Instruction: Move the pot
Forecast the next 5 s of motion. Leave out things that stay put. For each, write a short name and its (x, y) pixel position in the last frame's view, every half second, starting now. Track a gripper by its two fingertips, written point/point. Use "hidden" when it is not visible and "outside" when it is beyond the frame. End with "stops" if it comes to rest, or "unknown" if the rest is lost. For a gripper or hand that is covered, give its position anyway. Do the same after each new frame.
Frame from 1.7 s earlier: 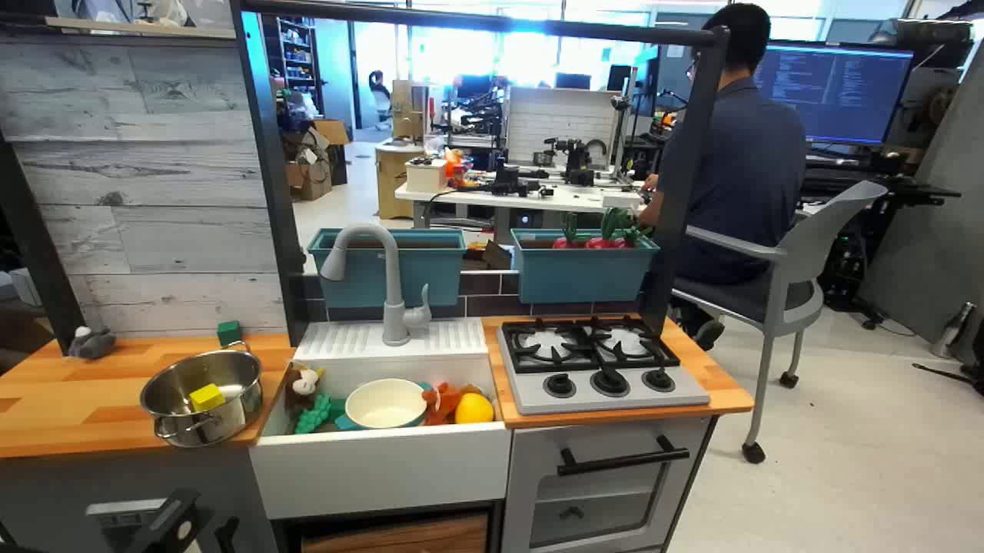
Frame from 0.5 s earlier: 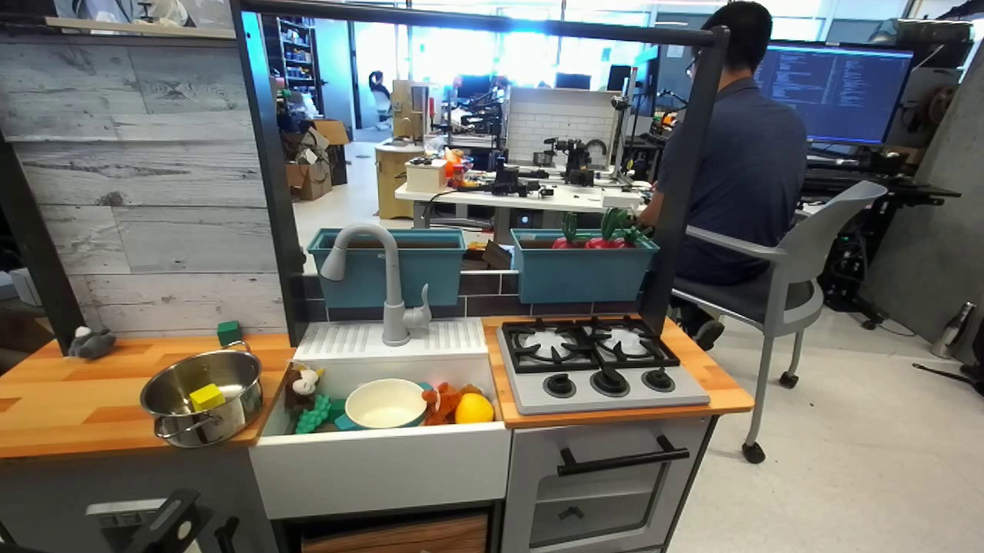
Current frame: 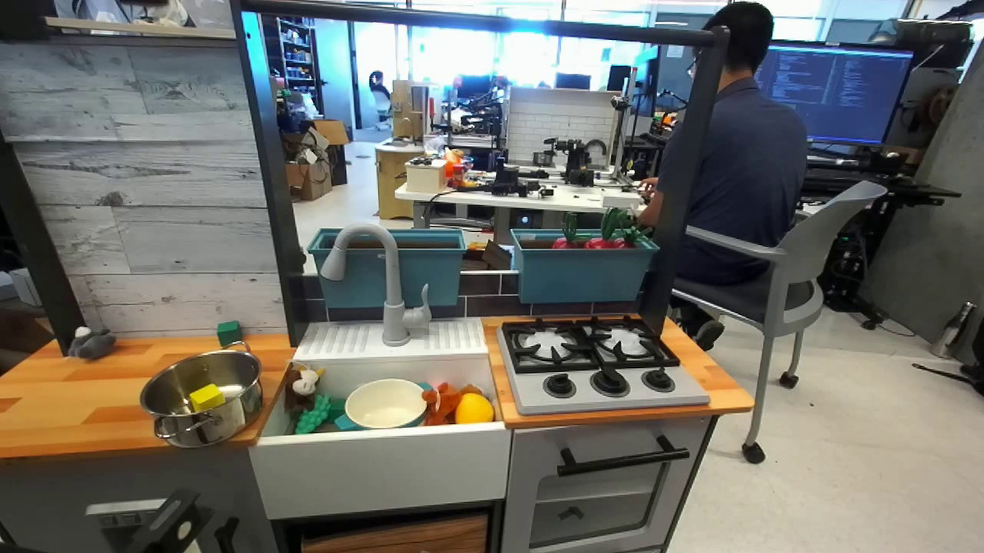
gripper: (147, 8)/(35, 42) (250, 122)/(143, 156) (303, 201)/(212, 246) (314, 219)/(232, 257) (309, 251)/(217, 288) (316, 256)/(223, 294) (300, 244)/(215, 284) (294, 280)/(215, 314) (267, 323)/(197, 333) (267, 361)/(204, 364) (286, 379)/(230, 380)

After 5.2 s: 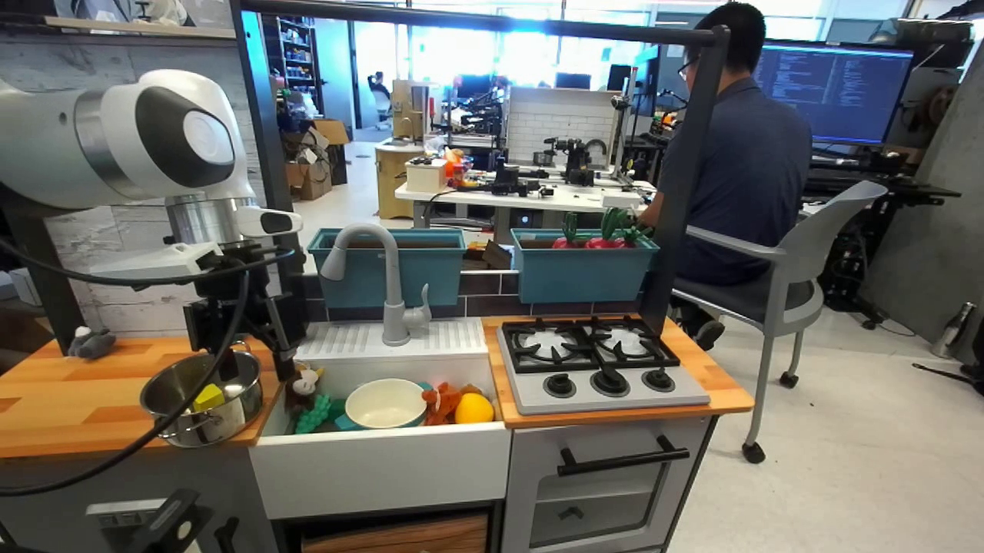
steel pot: (203, 396) (207, 396) (211, 394) (216, 393) (184, 391) (149, 388) (114, 386) (117, 384) (148, 386) stops
yellow block: (206, 398) (211, 396) (217, 393) (224, 390) hidden hidden hidden hidden (151, 379) (137, 385) (131, 389)
gripper: (287, 381)/(233, 381) (291, 388)/(241, 389) (290, 401)/(257, 403) (272, 399)/(263, 400) (239, 377)/(234, 378) (185, 369)/(181, 370) (157, 369)/(152, 370) (156, 369)/(152, 370) (196, 376)/(184, 378) (225, 395)/(198, 402) (225, 393)/(198, 399)

